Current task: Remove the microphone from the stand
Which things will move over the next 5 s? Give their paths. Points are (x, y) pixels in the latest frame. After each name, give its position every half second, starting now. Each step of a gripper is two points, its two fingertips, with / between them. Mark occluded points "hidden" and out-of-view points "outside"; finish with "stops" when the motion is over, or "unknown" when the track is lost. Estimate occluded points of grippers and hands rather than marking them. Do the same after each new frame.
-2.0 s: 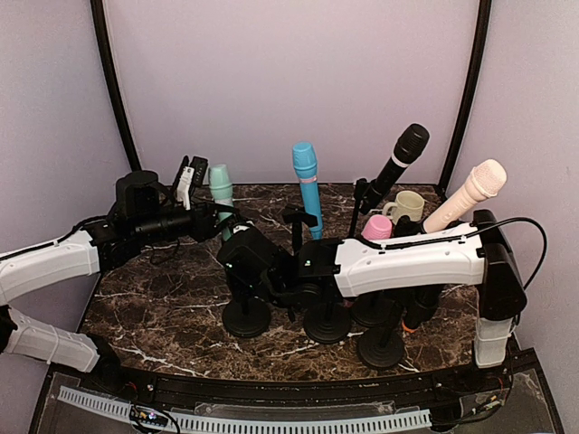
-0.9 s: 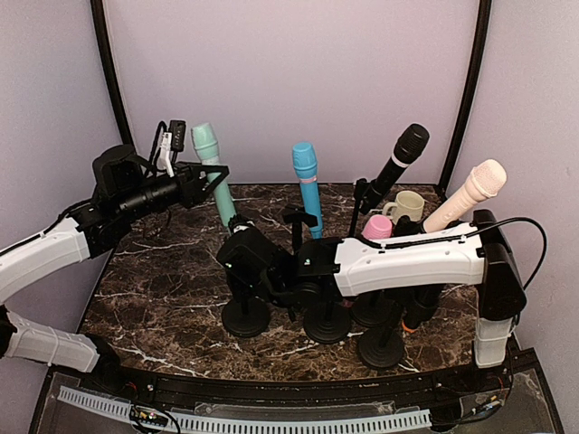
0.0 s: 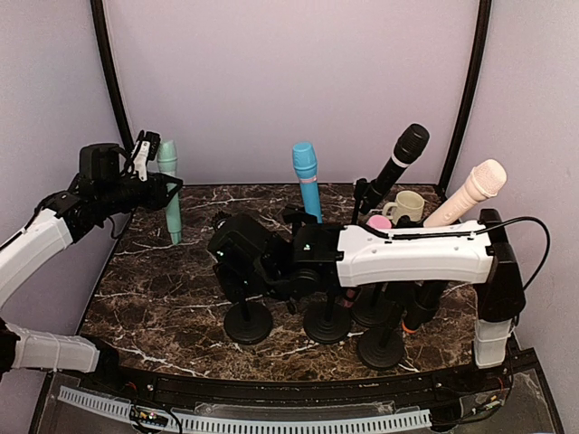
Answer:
mint green microphone: (171, 191) (168, 216) (164, 228) (167, 235) stops
robot's left gripper: (170, 181)/(181, 183) (168, 205)/(177, 205) (164, 222)/(173, 221) (164, 233)/(176, 233) (159, 229)/(177, 229) (174, 169)/(192, 176) (269, 179)/(275, 198) (296, 187)/(297, 205) (298, 206)/(298, 220) (291, 215)/(293, 229) (288, 208)/(296, 225)
robot's right gripper: (221, 275)/(243, 264) (204, 256)/(241, 237) (217, 199)/(257, 183) (227, 197)/(267, 179) (233, 178)/(277, 161) (250, 160)/(298, 145) (260, 159)/(307, 145) (259, 162)/(305, 147) (258, 163)/(304, 149) (259, 167)/(305, 153) (259, 139)/(312, 131)

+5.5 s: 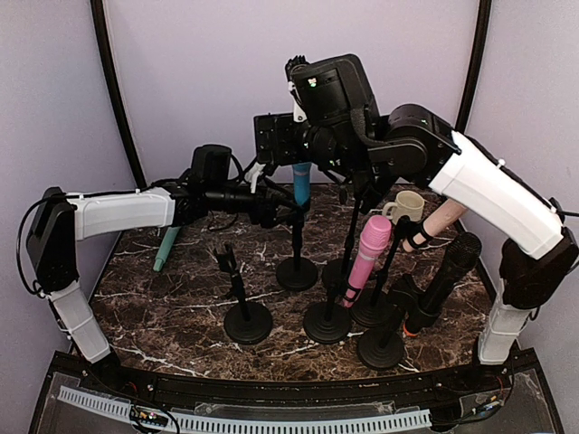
robot's left gripper: (292, 197)/(302, 212) (300, 198)/(308, 213) (289, 190)/(298, 209) (277, 195)/(288, 216) (274, 188)/(286, 209) (275, 188)/(287, 208) (275, 188)/(287, 208) (280, 196)/(295, 214) (281, 197)/(304, 214) (279, 211)/(303, 227) (283, 205)/(309, 221)
robot's right gripper: (260, 132)/(313, 126) (268, 137)/(319, 133) (270, 144)/(314, 138) (278, 138)/(322, 134) (274, 138)/(320, 134) (279, 133)/(327, 129) (282, 147)/(320, 141) (288, 147)/(309, 144) (293, 147)/(313, 145) stops

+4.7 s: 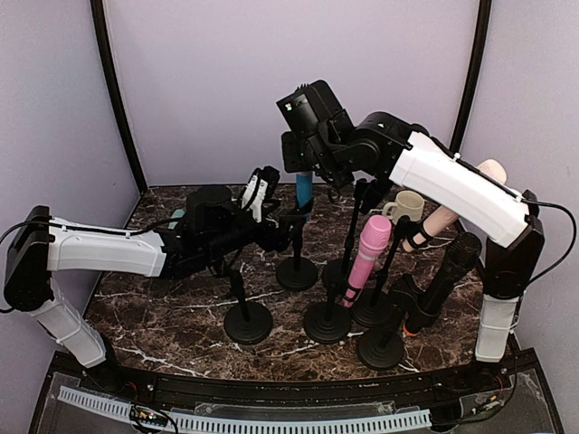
blue microphone: (304, 176) (304, 176) (305, 176) (306, 174) (314, 163) (317, 148) (303, 148) (293, 154) (283, 150) (271, 165) (266, 172)
black round-base microphone stand: (297, 255) (297, 255) (297, 254) (297, 253) (297, 255) (291, 259) (278, 260) stops
robot's left gripper: (279, 203)/(304, 219) (283, 205)/(309, 221) (291, 209)/(304, 218) (292, 210)/(304, 218) (296, 211)/(307, 220) (290, 211)/(300, 220) (267, 214)/(276, 223) (256, 192)/(277, 215) (239, 128)/(259, 148) (267, 160)/(275, 178) (273, 172)/(274, 180)
robot's right gripper: (294, 147)/(314, 145) (294, 147)/(314, 145) (294, 147)/(314, 145) (295, 146)/(316, 144) (307, 127)/(329, 127) (317, 106)/(339, 107) (301, 109)/(323, 109) (294, 113)/(315, 113) (297, 94)/(315, 97) (281, 110)/(294, 112) (276, 112)/(289, 114)

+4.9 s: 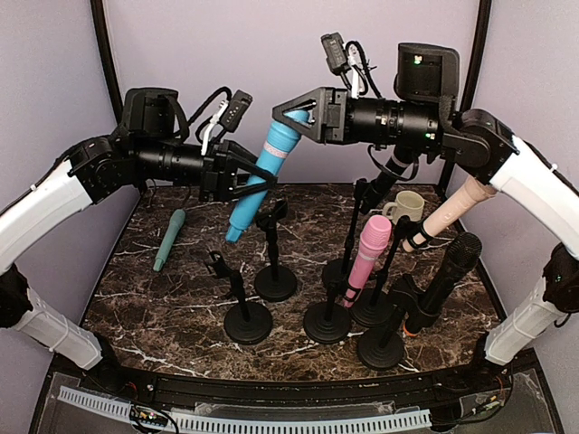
blue microphone: (266, 172) (265, 173) (211, 216) (188, 240) (188, 249) (188, 252) (187, 252) (184, 251) (178, 250) stops
robot's left gripper: (272, 171)/(274, 179) (268, 171)/(272, 178) (193, 193)/(201, 192) (188, 246)/(198, 245) (186, 250)/(196, 250) (184, 252)/(198, 252) (180, 230)/(198, 230) (201, 156)/(219, 164) (295, 203)/(304, 232) (334, 267)/(337, 296) (335, 274)/(338, 299)
robot's right gripper: (277, 113)/(289, 114) (274, 112)/(295, 113) (301, 96)/(323, 98) (307, 101)/(330, 102) (308, 105)/(333, 105) (308, 106)/(332, 105) (308, 110)/(333, 108) (316, 142)/(344, 134) (338, 167)/(366, 155) (345, 175)/(375, 163) (344, 171)/(373, 159)

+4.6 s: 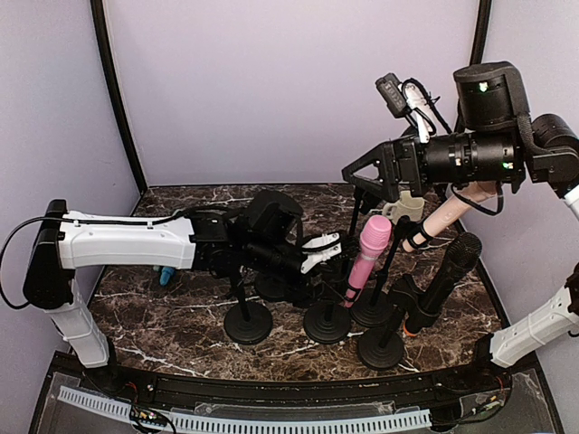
pink microphone: (366, 258) (367, 258) (368, 257) (365, 256) (344, 247) (331, 238) stops
short black stand with ring clip: (330, 312) (330, 312) (330, 312) (328, 311) (311, 304) (304, 300) stops
robot's left gripper: (338, 273)/(341, 301) (334, 276)/(337, 300) (334, 278)/(336, 296) (331, 281)/(332, 291) (308, 276)/(311, 285) (298, 271)/(302, 279) (298, 271)/(302, 279) (298, 271)/(301, 279) (297, 272)/(301, 279) (298, 266)/(304, 281) (302, 256)/(312, 278)
robot's right gripper: (345, 173)/(375, 161) (345, 170)/(373, 157) (342, 166)/(370, 154) (342, 167)/(370, 155) (339, 172)/(370, 158) (333, 186)/(369, 168) (329, 201)/(368, 181) (319, 210)/(355, 192) (321, 216)/(352, 202) (326, 216)/(346, 207) (326, 217)/(346, 208)

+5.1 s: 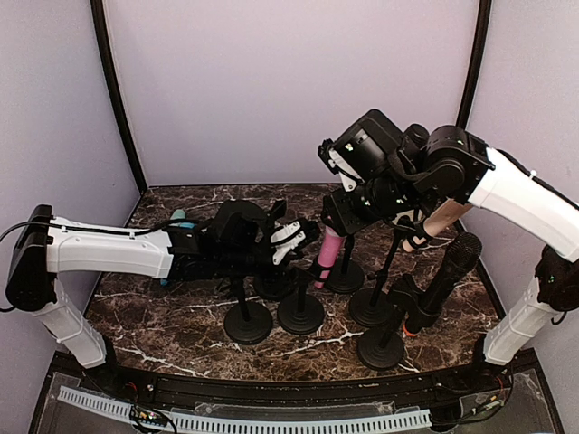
pink microphone: (332, 241) (334, 241) (335, 241) (340, 236) (346, 210) (347, 185) (333, 185) (319, 190) (309, 198) (303, 201) (295, 199)
robot's left gripper: (303, 257)/(313, 279) (308, 264)/(313, 277) (310, 269)/(313, 276) (311, 267)/(314, 274) (307, 271)/(310, 278) (303, 263)/(310, 283) (283, 198)/(297, 227) (307, 183)/(315, 211) (318, 205)/(321, 223) (319, 208)/(322, 222) (298, 200)/(305, 210)
robot's right gripper: (326, 217)/(346, 208) (329, 217)/(348, 208) (330, 216)/(349, 207) (330, 212)/(349, 202) (349, 186)/(367, 177) (354, 158)/(371, 151) (355, 145)/(373, 139) (333, 160)/(345, 152) (319, 169)/(332, 161) (318, 172)/(331, 163) (324, 149)/(346, 135)

